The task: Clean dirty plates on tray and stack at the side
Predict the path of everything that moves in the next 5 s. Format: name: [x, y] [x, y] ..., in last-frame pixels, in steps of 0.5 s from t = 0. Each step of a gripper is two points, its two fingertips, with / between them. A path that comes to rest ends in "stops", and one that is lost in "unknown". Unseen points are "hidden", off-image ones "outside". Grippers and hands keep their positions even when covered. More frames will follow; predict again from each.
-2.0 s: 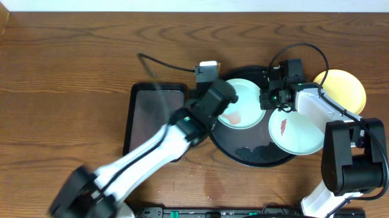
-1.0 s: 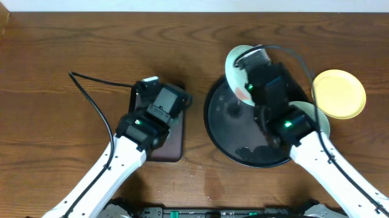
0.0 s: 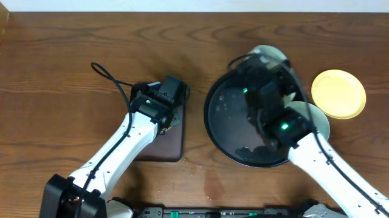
pale green plate: [272, 75] [340, 83] [346, 93] [340, 94] stops
pale green plate: [299, 128] [299, 128] [299, 128] [299, 128] [299, 128] [299, 128] [296, 123] [289, 115] [264, 98] [253, 103] [251, 106]
green and yellow sponge: [163, 119] [163, 119] [163, 119] [163, 119] [164, 118] [166, 115] [166, 115] [166, 115] [167, 115] [176, 112] [200, 106]
robot's left gripper: [158, 118]/[159, 118] [158, 118]/[159, 118] [158, 118]/[159, 118] [158, 118]/[159, 117] [160, 114]/[161, 113] [161, 114]/[162, 114] [161, 114]/[163, 113] [161, 114]/[163, 113] [161, 114]/[163, 113] [178, 108]/[179, 108] [205, 100]/[206, 99]
robot's right gripper: [291, 63]/[291, 63] [377, 92]/[377, 92] [373, 108]/[374, 109] [350, 100]/[357, 109] [330, 127]/[336, 135] [320, 127]/[329, 134] [319, 136]/[327, 141] [316, 131]/[316, 131] [284, 106]/[284, 106] [276, 109]/[276, 109] [270, 108]/[270, 108]

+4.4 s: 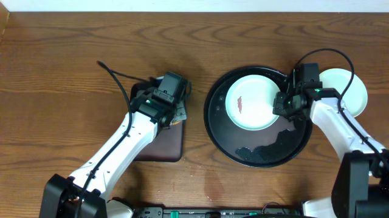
pale green plate: [253, 102] [251, 106] [249, 109] [247, 111] [246, 111] [246, 110] stops
green and yellow sponge: [171, 113] [195, 107] [219, 102] [238, 102] [237, 111] [231, 102] [248, 116] [242, 115] [227, 100] [237, 110] [248, 117]
robot's left gripper: [170, 111]/[171, 110] [198, 101]/[199, 101] [231, 95]/[232, 95] [238, 103]/[239, 103] [233, 111]/[234, 110] [221, 101]/[222, 100] [251, 122]/[252, 121] [240, 120]/[241, 120] [218, 99]/[219, 99] [236, 110]/[237, 110] [241, 116]/[243, 115]
robot's right gripper: [279, 107]/[279, 107] [271, 109]/[271, 109] [270, 108]/[270, 108] stops

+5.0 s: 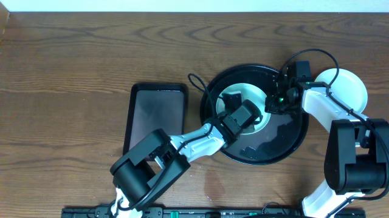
pale green plate: [243, 108] [243, 109] [243, 110] [258, 95] [275, 85] [280, 74] [273, 68] [268, 68] [266, 79] [283, 72] [317, 77]
green and yellow sponge: [248, 117] hidden hidden hidden hidden [151, 121] stops
robot's left gripper: [241, 116]/[243, 115] [213, 88]/[214, 88] [193, 88]/[194, 88] [163, 110]/[164, 109] [147, 109]/[148, 109] [145, 120]/[146, 120] stops
robot's right gripper: [267, 107]/[267, 107] [267, 107]/[267, 107] [267, 107]/[267, 107] [288, 90]/[288, 90] [307, 82]/[307, 82] [311, 60]/[311, 60] [292, 50]/[292, 50] [281, 51]/[281, 51] [275, 64]/[275, 64] [282, 69]/[282, 69] [370, 84]/[370, 84]

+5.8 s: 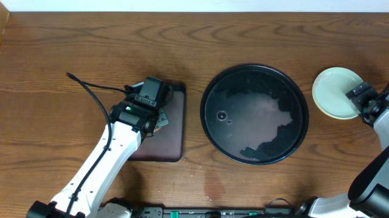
green and yellow sponge: [151, 120] [153, 117] [145, 125] [145, 124] stops
robot's left gripper: [147, 118]/[148, 118] [149, 114]/[150, 114] [138, 119]/[154, 114] [128, 116]/[146, 108] [120, 134]/[145, 123] stops
robot's right gripper: [356, 91]/[375, 114] [307, 81]/[325, 94] [274, 80]/[296, 87] [264, 90]/[291, 88] [264, 116]/[296, 109] [272, 133]/[305, 127] [273, 153]/[305, 148] [269, 143]/[300, 135] [264, 132]/[294, 122] [263, 133]/[295, 121] [264, 132]/[296, 120]

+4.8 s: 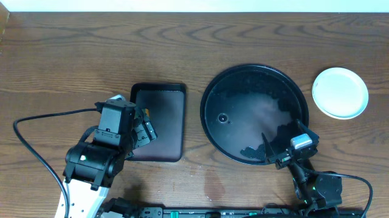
robot's left gripper: [122, 134]/[147, 123] [122, 134]/[147, 123] [122, 134]/[147, 123] [123, 140]/[150, 131] [130, 132]/[154, 131] [119, 127]/[143, 125] [110, 125]/[136, 123] stops
robot's right gripper: [263, 133]/[295, 121] [264, 133]/[295, 121] [264, 133]/[295, 121] [264, 133]/[295, 121] [264, 133]/[296, 121] [264, 133]/[296, 121] [264, 133]/[296, 121] [264, 133]/[296, 121] [264, 133]/[296, 121] [264, 132]/[296, 121] [280, 125]/[314, 122]

